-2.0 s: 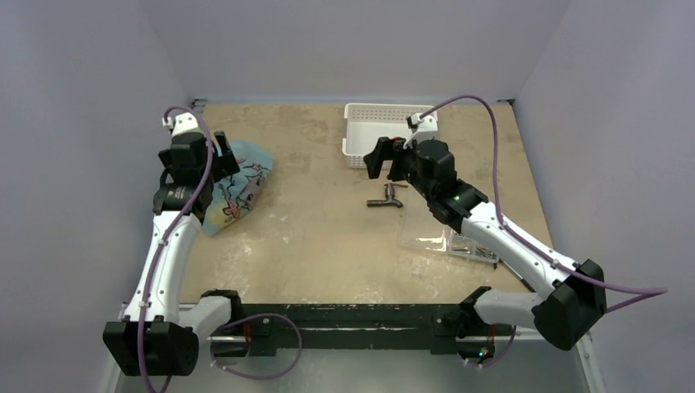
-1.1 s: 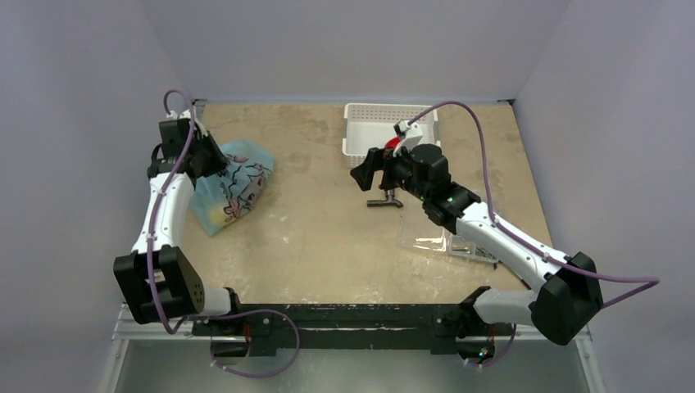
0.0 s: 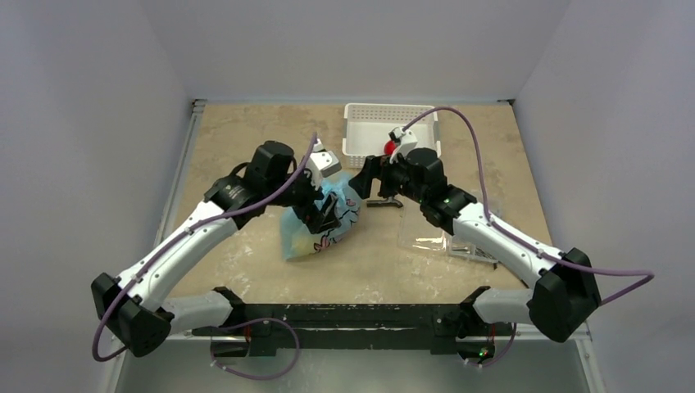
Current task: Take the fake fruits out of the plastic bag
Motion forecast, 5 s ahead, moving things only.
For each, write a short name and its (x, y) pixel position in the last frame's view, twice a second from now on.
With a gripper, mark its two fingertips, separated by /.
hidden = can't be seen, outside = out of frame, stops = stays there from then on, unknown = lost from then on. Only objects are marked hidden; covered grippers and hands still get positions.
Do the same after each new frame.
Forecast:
light blue printed plastic bag: (319, 217) (316, 219) (312, 232) (316, 243) (316, 245) (311, 237) (308, 229) (324, 224) (320, 227) (324, 237) (325, 240)
robot's left gripper: (324, 197)/(341, 223) (271, 162)/(302, 188) (237, 153)/(276, 161) (289, 156)/(316, 168) (323, 215)/(335, 220) (323, 209)/(324, 209) (319, 201)/(320, 202) (322, 198)/(323, 199) (322, 198)/(323, 199) (316, 195)/(334, 215) (313, 203)/(330, 218)
robot's right gripper: (350, 182)/(376, 175) (315, 187)/(339, 185) (304, 211)/(319, 209) (318, 219)/(336, 209) (333, 220)/(354, 207) (333, 221)/(354, 205) (323, 216)/(342, 195) (344, 207)/(345, 207) (343, 212)/(361, 199) (327, 225)/(343, 200) (341, 221)/(342, 219)

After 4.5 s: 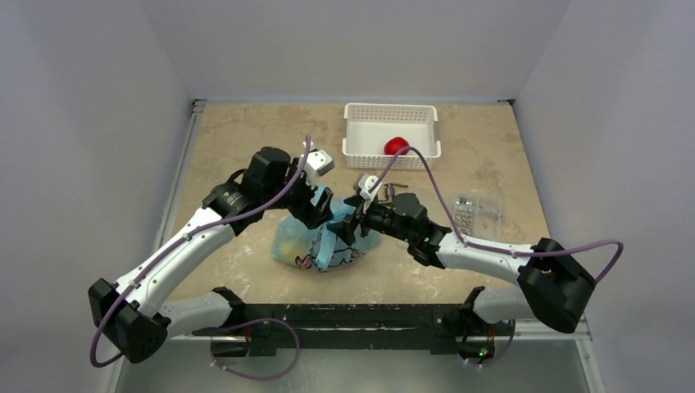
robot's left gripper: (315, 195)/(333, 215) (314, 204)/(331, 219) (323, 216)/(323, 217) (316, 207)/(317, 208) (317, 207)/(318, 207) (306, 197)/(306, 198) (293, 191)/(302, 197) (302, 191)/(325, 210) (295, 194)/(297, 195) (298, 194)/(299, 195) (303, 195)/(303, 196)
robot's right gripper: (327, 225)/(343, 201) (341, 221)/(342, 219) (343, 228)/(345, 224) (346, 234)/(348, 232) (335, 225)/(353, 205) (352, 212)/(353, 212) (357, 214)/(358, 213) (347, 222)/(348, 221) (351, 222)/(352, 221) (326, 213)/(345, 195) (328, 212)/(342, 202)

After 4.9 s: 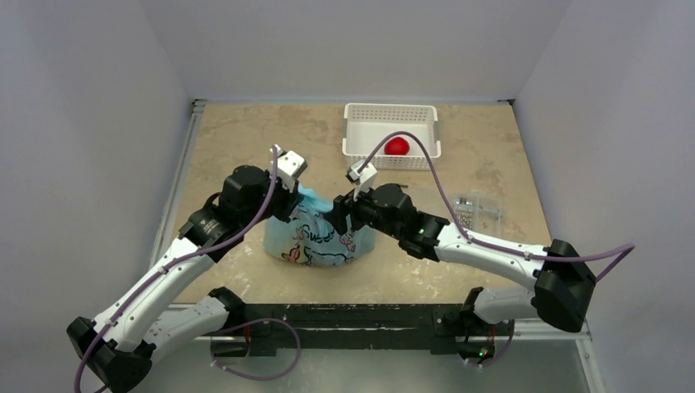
robot's left gripper: (302, 195)/(303, 196) (294, 192)/(295, 193) (293, 191)/(294, 192) (295, 192)/(296, 193) (285, 189)/(286, 190) (294, 195)/(295, 196) (300, 203)/(301, 203) (299, 204)/(300, 205) (295, 197)/(318, 215) (320, 201)/(335, 226) (289, 191)/(290, 191)
robot's right gripper: (325, 214)/(342, 201) (354, 213)/(355, 212) (317, 214)/(338, 192) (316, 205)/(320, 202) (350, 210)/(351, 210) (342, 218)/(345, 217) (327, 212)/(353, 190) (334, 204)/(335, 203) (360, 207)/(361, 206) (359, 204)/(360, 204) (355, 201)/(356, 200)

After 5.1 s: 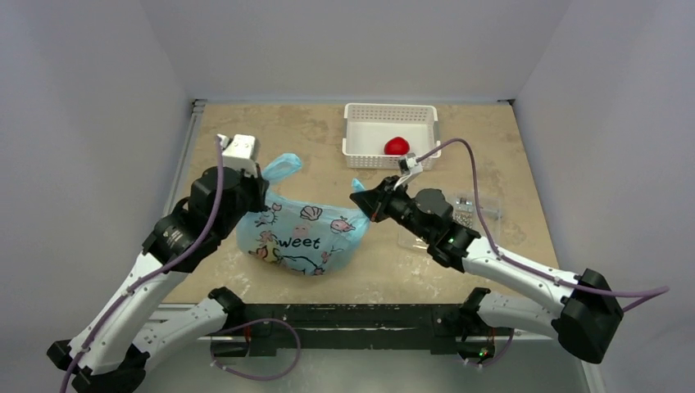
light blue printed plastic bag: (301, 231) (287, 209) (288, 200) (287, 210) (287, 206) (289, 205) (291, 205) (293, 205) (294, 205) stops
robot's left gripper: (268, 181)/(269, 181) (263, 141)/(264, 141) (262, 164)/(263, 164) (260, 166)/(260, 166) (261, 162)/(262, 162) (265, 162)/(266, 162) (264, 162)/(265, 162) (259, 162)/(260, 162) (261, 161)/(262, 161) (264, 160)/(265, 160) (246, 178)/(277, 171)
robot's right gripper: (351, 195)/(352, 194) (342, 176)/(343, 176) (332, 234)/(333, 234) (324, 256)/(330, 246) (310, 216)/(334, 193) (308, 171)/(333, 152) (337, 206)/(362, 185) (332, 145)/(363, 123) (305, 181)/(327, 158) (299, 189)/(318, 164) (291, 180)/(292, 179)

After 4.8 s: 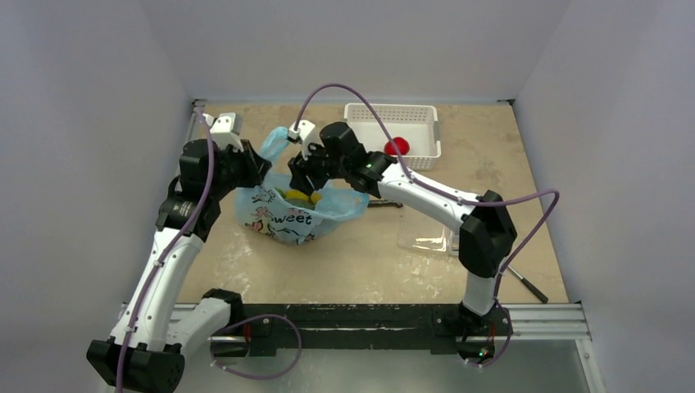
yellow fake fruit: (300, 198) (300, 194) (300, 194) (306, 192) (287, 198) (267, 205) (278, 205) (294, 205) (306, 205) stops
dark green fake melon: (296, 211) (296, 211) (299, 212) (294, 206) (288, 210) (282, 215) (285, 214) (290, 212) stops
robot's left gripper: (264, 162)/(270, 162) (223, 211)/(254, 195) (279, 227)/(303, 210) (272, 195)/(273, 194) (259, 208)/(260, 208) (227, 200)/(261, 198) (257, 173)/(291, 181) (268, 193)/(269, 193) (256, 156)/(257, 156) (258, 164)/(259, 164) (264, 166)/(265, 166)
robot's right gripper: (291, 185)/(301, 172) (295, 172)/(296, 172) (296, 170)/(297, 170) (315, 152)/(316, 152) (321, 145)/(322, 145) (318, 153)/(351, 145) (302, 187)/(332, 192) (310, 242)/(324, 241) (336, 241)/(338, 241) (328, 249)/(339, 245) (309, 235)/(339, 218)

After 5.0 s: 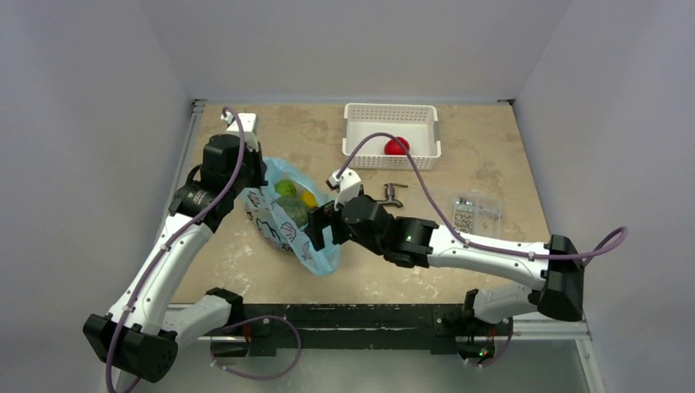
light blue printed plastic bag: (290, 214) (290, 215) (289, 220) (290, 224) (291, 227) (293, 229) (294, 229) (294, 223) (297, 216) (300, 216) (305, 220)
yellow fake fruit: (307, 201) (307, 201) (303, 202) hidden hidden hidden hidden hidden hidden hidden (330, 198)
robot's left gripper: (264, 166)/(266, 166) (265, 167)/(266, 167) (260, 175)/(261, 175) (232, 203)/(263, 197) (247, 234)/(251, 233) (234, 235)/(256, 226) (236, 230)/(264, 222) (240, 211)/(254, 210) (254, 215)/(256, 215) (262, 219)/(263, 219) (264, 219)/(265, 219)
robot's right gripper: (305, 229)/(335, 212) (281, 206)/(282, 205) (271, 248)/(272, 247) (279, 250)/(283, 248) (296, 254)/(300, 251) (297, 251)/(307, 244) (269, 232)/(297, 214) (274, 226)/(302, 208) (276, 211)/(306, 198) (299, 233)/(320, 222) (313, 244)/(316, 242)

